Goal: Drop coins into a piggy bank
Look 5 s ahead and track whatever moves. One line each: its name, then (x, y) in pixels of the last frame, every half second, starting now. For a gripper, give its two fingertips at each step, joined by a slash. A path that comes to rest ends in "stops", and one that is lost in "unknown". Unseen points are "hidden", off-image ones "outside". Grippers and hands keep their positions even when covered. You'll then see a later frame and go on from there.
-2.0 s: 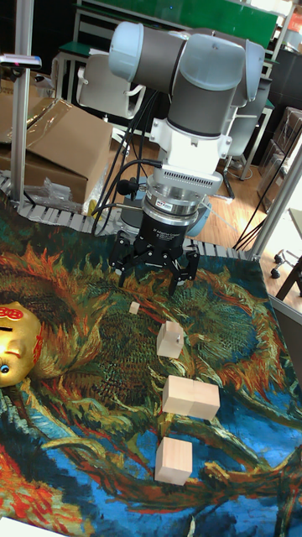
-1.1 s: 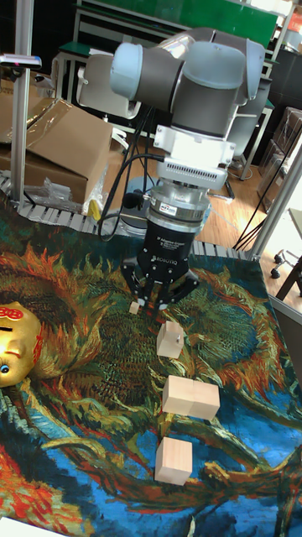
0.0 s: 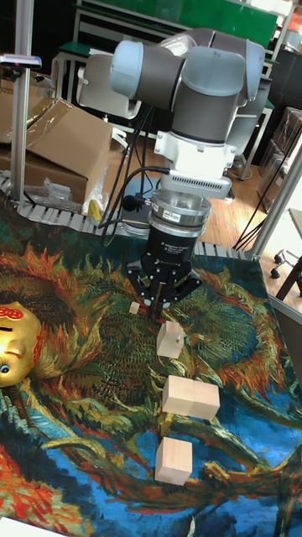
black two-finger gripper: (150, 318)/(158, 319) (147, 311)/(156, 312) (145, 306)/(156, 308) (149, 308)/(160, 309) (153, 312)/(164, 314) (157, 321)/(168, 322) (159, 323)/(175, 325) (169, 333)/(185, 334) (175, 339)/(191, 340) (178, 341)/(194, 343) (178, 342)/(194, 344)

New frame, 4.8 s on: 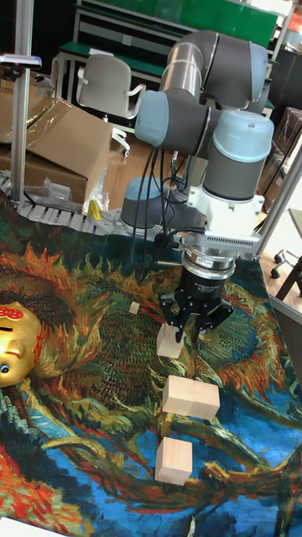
black two-finger gripper: (178, 342)/(194, 344) (177, 343)/(194, 345) (178, 344)/(194, 346) (179, 345)/(195, 347) (179, 345)/(195, 347) (179, 343)/(195, 345) (180, 345)/(195, 347) (180, 347)/(195, 349) (180, 350)/(195, 352) (179, 351)/(194, 353) (178, 349)/(192, 351)

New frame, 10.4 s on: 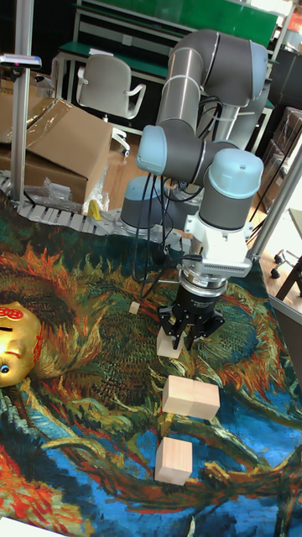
small silver coin: (178, 338) (178, 338) (178, 338) (178, 338) (178, 338) (178, 338) (178, 338) (178, 338) (179, 339) (185, 340) (190, 341)
black two-finger gripper: (175, 348)/(189, 350) (175, 348)/(189, 349) (175, 348)/(188, 349) (175, 348)/(188, 349) (175, 347)/(187, 348) (175, 347)/(187, 348) (175, 348)/(187, 349) (175, 348)/(186, 349) (177, 348)/(186, 349) (182, 347)/(188, 348) (188, 347)/(191, 347)

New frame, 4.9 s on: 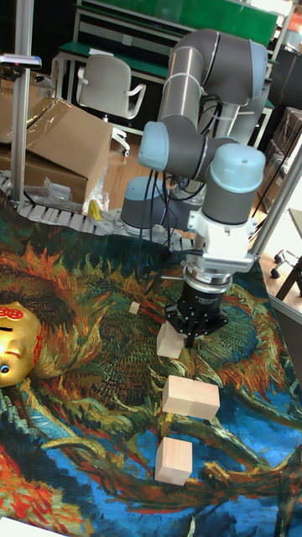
small silver coin: (189, 341) (193, 342) (197, 342) (197, 343) (197, 344) (188, 330) (182, 322) (163, 318) (140, 313) (118, 309) (103, 307)
black two-finger gripper: (187, 347)/(190, 347) (191, 347)/(194, 348) (195, 348)/(199, 348) (195, 348)/(199, 349) (195, 349)/(199, 350) (186, 334)/(189, 334) (180, 326)/(183, 327) (161, 322)/(164, 322) (138, 317)/(141, 317) (116, 312)/(119, 312) (101, 310)/(104, 310)

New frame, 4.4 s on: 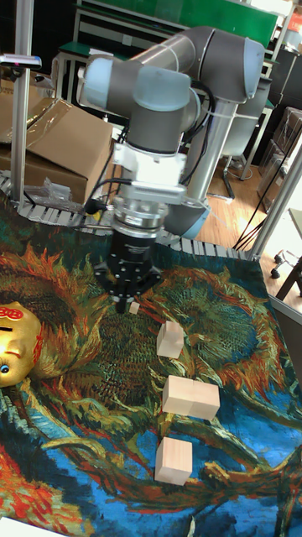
small silver coin: (121, 310) (106, 307) (91, 305) (75, 303) (67, 299) (59, 295) (58, 293) (49, 295) (37, 297) (25, 299) (23, 300)
black two-finger gripper: (119, 312)/(122, 313) (104, 310)/(107, 311) (89, 308)/(92, 308) (74, 306)/(77, 306) (66, 302)/(69, 302) (58, 297)/(61, 298) (56, 295)/(59, 296) (47, 297)/(50, 298) (35, 299)/(38, 300) (23, 302)/(26, 302) (21, 303)/(24, 303)

